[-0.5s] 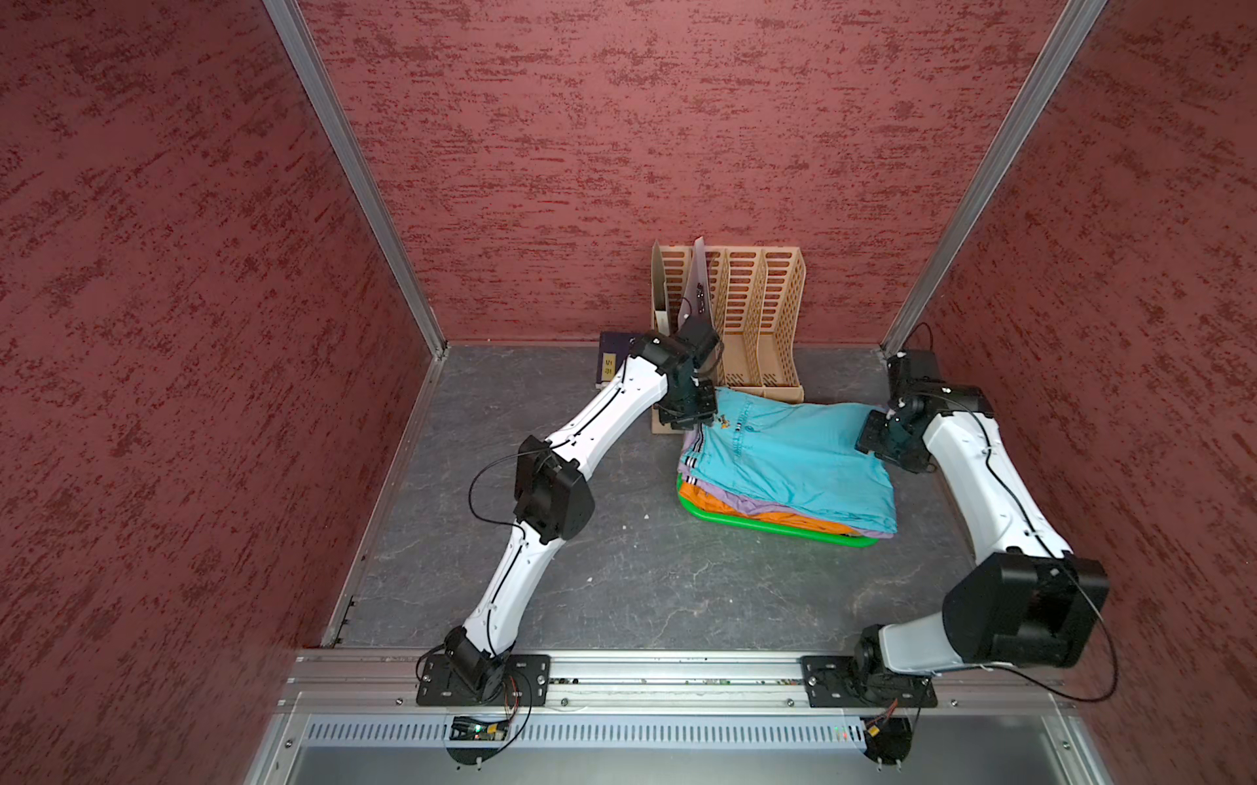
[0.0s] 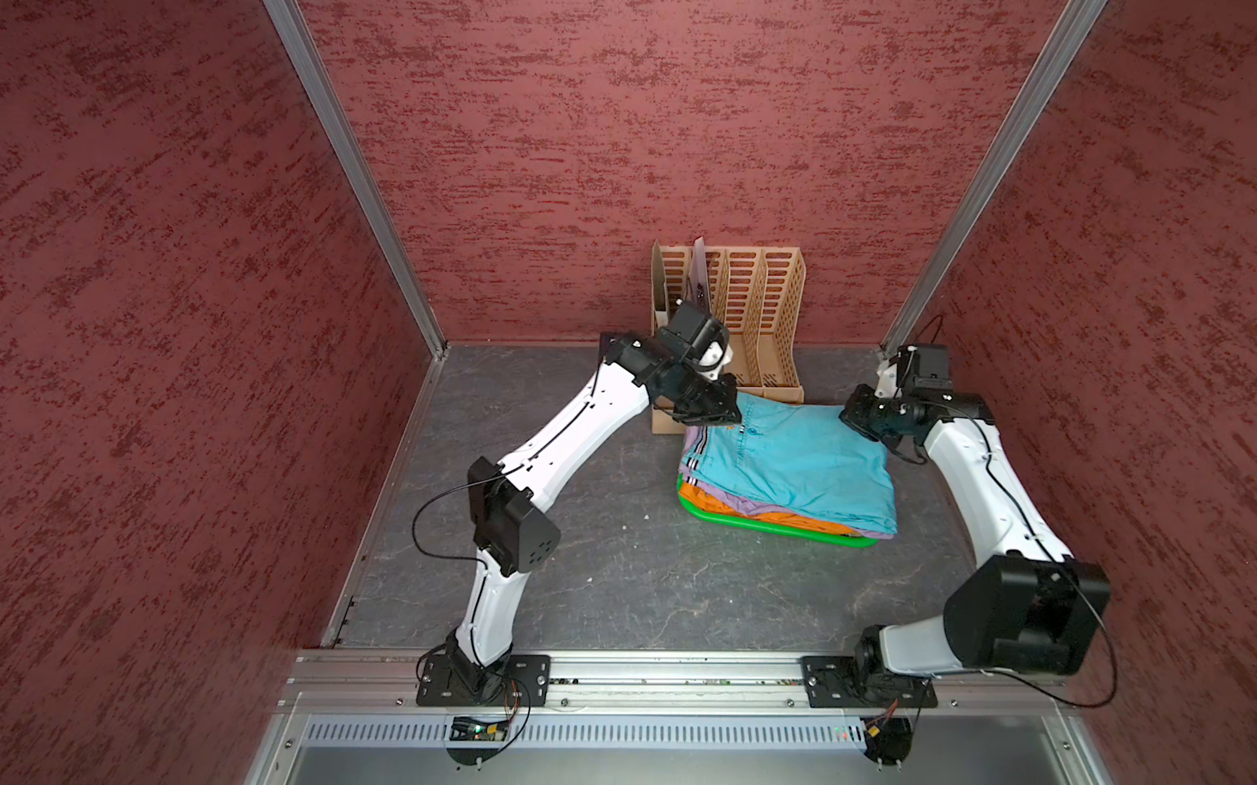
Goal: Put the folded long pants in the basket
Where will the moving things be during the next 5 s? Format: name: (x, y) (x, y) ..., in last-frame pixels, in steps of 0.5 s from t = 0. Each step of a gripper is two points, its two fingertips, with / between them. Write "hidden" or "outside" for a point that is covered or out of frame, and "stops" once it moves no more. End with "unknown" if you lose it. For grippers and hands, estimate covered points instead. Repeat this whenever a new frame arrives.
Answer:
folded turquoise pants: (793, 459) (791, 459) (790, 459) (790, 461) (790, 461) (790, 461) (787, 461) (782, 461) (734, 471) (702, 477) (701, 477)
green basket with orange and purple clothes: (780, 481) (780, 481) (780, 481) (780, 481) (780, 481) (780, 481) (778, 481) (774, 481) (725, 487) (692, 491) (691, 491)
robot's left gripper: (733, 420)/(739, 419) (722, 463)/(723, 463) (718, 422)/(722, 421) (743, 408)/(747, 406) (739, 404)/(743, 402) (721, 408)/(730, 406) (652, 442)/(688, 430) (644, 453)/(678, 438) (627, 469)/(660, 452) (577, 476)/(611, 456) (639, 453)/(643, 451)
robot's right gripper: (844, 414)/(850, 418) (846, 430)/(846, 431) (885, 407)/(885, 407) (831, 480)/(831, 481) (833, 490)/(834, 491) (845, 458)/(848, 465) (889, 419)/(922, 458) (851, 440)/(871, 477) (787, 447)/(803, 472) (765, 452)/(784, 474) (768, 404)/(776, 412)

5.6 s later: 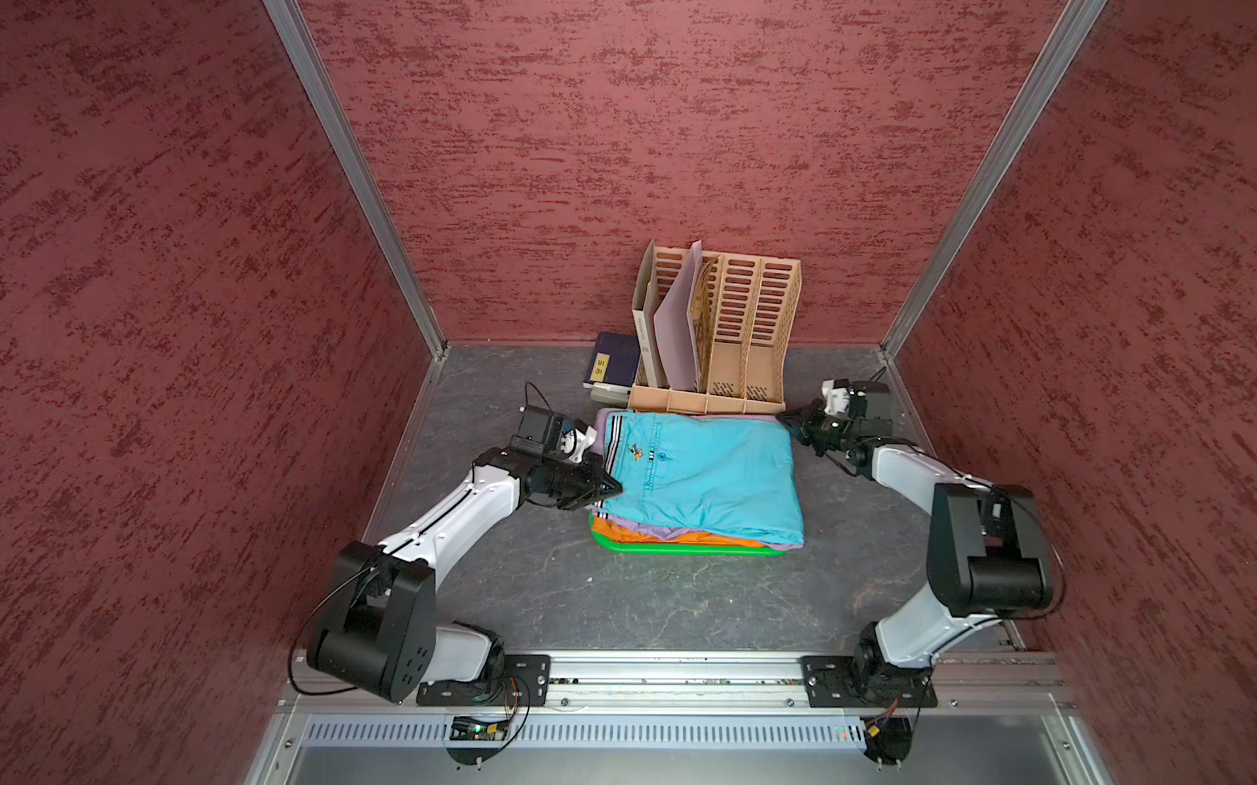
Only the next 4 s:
robot's left gripper: (620, 491)/(621, 490) (635, 419)/(638, 417) (641, 422)/(642, 421) (634, 419)/(635, 418) (626, 504)/(627, 503) (621, 446)/(622, 445) (629, 427)/(630, 426) (528, 425)/(569, 408) (478, 467)/(526, 457)
robot's right gripper: (776, 416)/(777, 416) (792, 395)/(792, 395) (755, 504)/(756, 504) (755, 505)/(756, 506) (762, 520)/(763, 521) (762, 457)/(763, 457) (786, 444)/(786, 445) (817, 421)/(847, 439) (829, 463)/(872, 479)

